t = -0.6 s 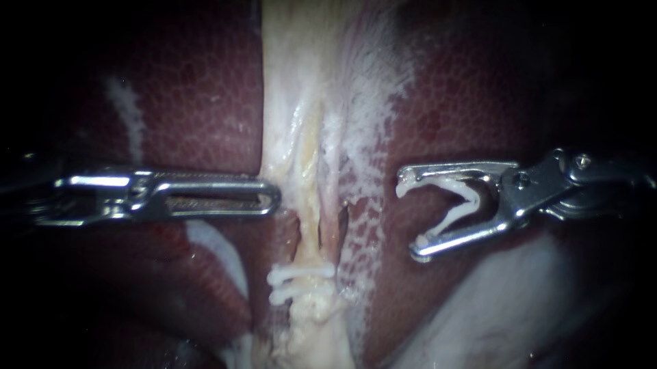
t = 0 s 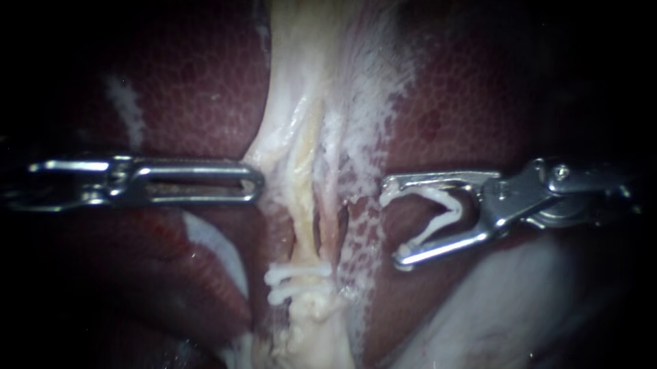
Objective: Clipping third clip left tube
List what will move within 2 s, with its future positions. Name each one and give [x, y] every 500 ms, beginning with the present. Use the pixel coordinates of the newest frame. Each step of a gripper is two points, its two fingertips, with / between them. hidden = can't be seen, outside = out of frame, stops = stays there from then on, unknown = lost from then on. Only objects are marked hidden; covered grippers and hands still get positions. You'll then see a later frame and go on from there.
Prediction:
white surgical clip: [424, 219] [348, 244] [304, 251] [284, 254] [275, 243]
yellowish tube with two clips: [303, 223] [275, 220] [272, 221] stops
left gripper: [263, 181]/[260, 188] [232, 171]/[229, 178] [233, 175]/[230, 182] stops
right gripper: [384, 182]/[396, 263] [313, 213]/[319, 285] [280, 216]/[273, 291] [261, 220]/[253, 300] [240, 213]/[247, 286]

